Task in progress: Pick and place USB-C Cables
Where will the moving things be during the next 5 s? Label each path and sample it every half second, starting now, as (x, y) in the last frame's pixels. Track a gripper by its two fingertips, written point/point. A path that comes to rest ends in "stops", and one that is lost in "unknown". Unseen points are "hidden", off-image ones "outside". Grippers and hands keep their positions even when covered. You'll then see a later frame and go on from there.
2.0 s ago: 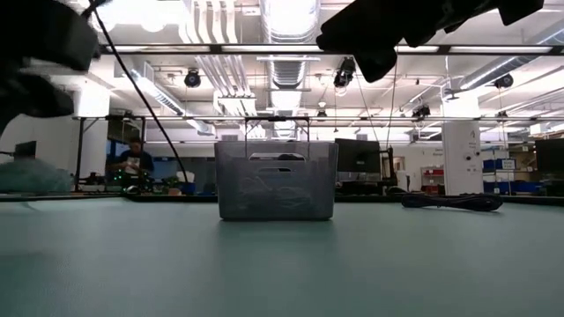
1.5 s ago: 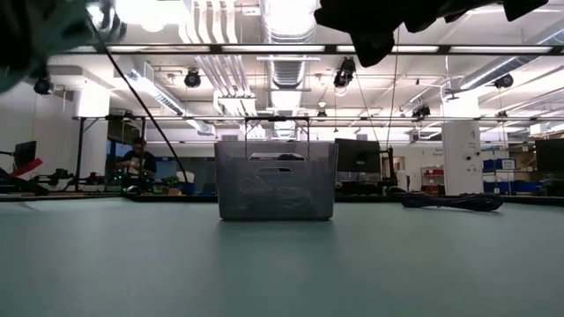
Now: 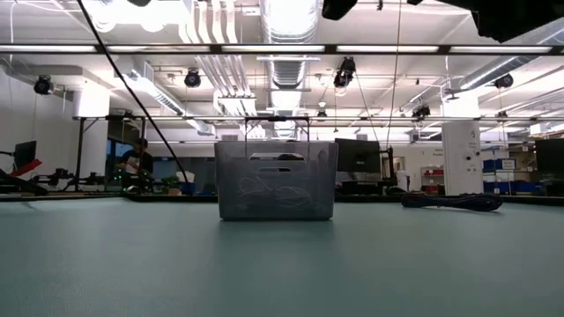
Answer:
light grey bundled cable: hidden (219, 2) (227, 4) (241, 7) (241, 6) (242, 9) (261, 12) (262, 22) (263, 31) (265, 57) (263, 111)
robot's right gripper: outside outside outside outside outside outside outside outside outside (245, 36)/(245, 36) (238, 94)/(238, 94)

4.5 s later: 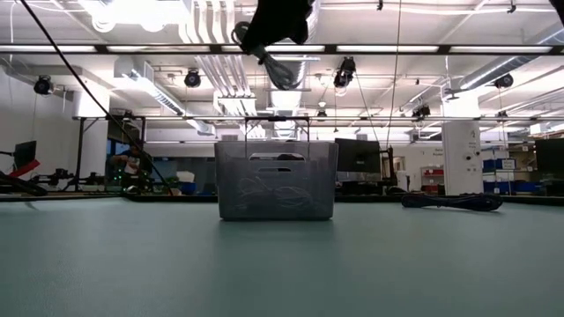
light grey bundled cable: (265, 57) (263, 111) (265, 146) (268, 158) (269, 170) (268, 175) (270, 181) stops
robot's right gripper: (245, 36)/(245, 36) (238, 94)/(238, 94) (237, 136)/(237, 136) (242, 147)/(242, 147) (240, 164)/(240, 164) (235, 164)/(234, 163) (236, 156)/(235, 155) (239, 104)/(240, 106) (266, 83)/(267, 87) (322, 100)/(326, 103) (379, 146)/(385, 147)

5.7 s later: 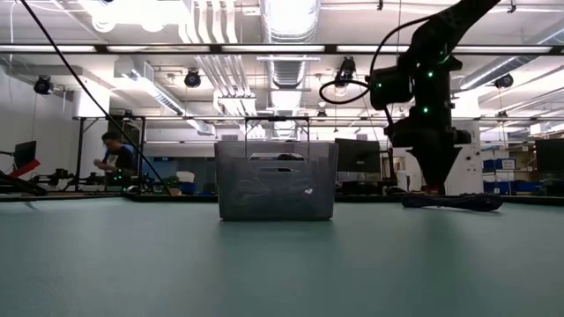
black bundled cable: (452, 202) (453, 202) (453, 203) (453, 201) (442, 191) (392, 147) (362, 104) (332, 62) (337, 48) (338, 42) (339, 41)
robot's left gripper: outside outside outside outside outside outside outside outside outside outside (331, 4)/outside
robot's right gripper: (414, 189)/(420, 188) (413, 201)/(421, 200) (418, 208)/(425, 207) (420, 208)/(420, 208) (415, 200)/(415, 200) (360, 142)/(360, 142) (319, 85)/(319, 85) (318, 44)/(318, 44) (325, 16)/(325, 17) (326, 6)/(326, 7) (327, 6)/(327, 6)

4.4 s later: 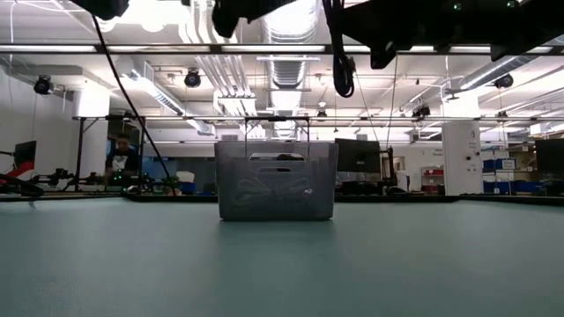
black bundled cable: (337, 42) (338, 41) (339, 41) (340, 41) (334, 55) (303, 74) (286, 89) (280, 102) (282, 118) (285, 128) (285, 139)
robot's left gripper: outside (328, 3)/outside outside outside (344, 9)/(345, 8) (322, 58)/(322, 57) (306, 77)/(305, 78) (298, 97)/(297, 98) (299, 111)/(298, 112) (303, 126)/(302, 127) (301, 138)/(300, 139)
robot's right gripper: (326, 8)/(326, 8) (327, 6)/(327, 6) (327, 6)/(327, 6) (328, 3)/(326, 9) (343, 2)/(339, 15) outside/(362, 12) (368, 2)/(363, 14) stops

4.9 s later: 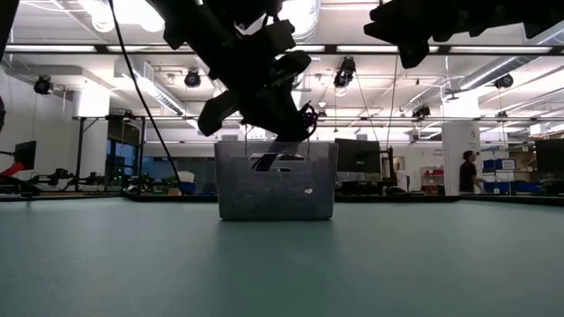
black bundled cable: (285, 137) (281, 145) (281, 145) (281, 145) (281, 145) (281, 145) (276, 169) stops
robot's left gripper: (302, 136)/(301, 137) (296, 147)/(295, 148) (296, 147)/(294, 148) (296, 148)/(294, 149) (295, 148)/(294, 149) (296, 148)/(294, 149) (298, 145)/(291, 152) (303, 133)/(295, 141) (310, 69)/(304, 77) (297, 31)/(292, 35) (269, 26)/(268, 26)
robot's right gripper: (368, 5)/(363, 16) (368, 7)/(363, 18) (368, 8)/(363, 19) (368, 8)/(363, 20) (369, 8)/(363, 20) (369, 8)/(363, 21) (369, 7)/(363, 21) (370, 8)/(362, 25) (370, 10)/(362, 25) (373, 19)/(365, 30) (378, 24)/(370, 34)

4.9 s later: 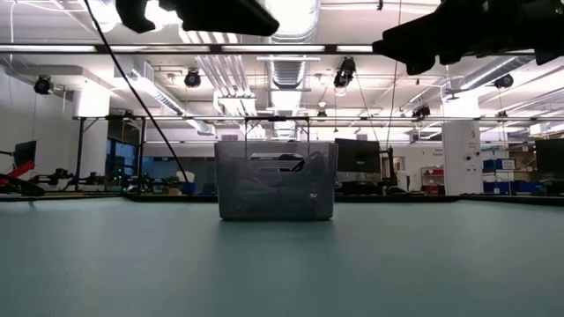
robot's left gripper: (279, 27)/(276, 29) (234, 9)/(234, 9) (190, 21)/(190, 21) (167, 29)/(167, 29) (154, 45)/(154, 45) (146, 53)/(146, 53) (142, 65)/(142, 65) (139, 57)/(139, 57) (132, 31)/(132, 31) (131, 48)/(131, 48) (132, 56)/(132, 56)
robot's right gripper: (377, 25)/(368, 35) (381, 25)/(372, 35) (384, 27)/(376, 37) (400, 24)/(390, 34) (417, 31)/(408, 40) (418, 60)/(412, 65) (421, 47)/(419, 51) (429, 54)/(427, 56) (444, 53)/(441, 55) (456, 40)/(453, 42) (454, 61)/(450, 62)

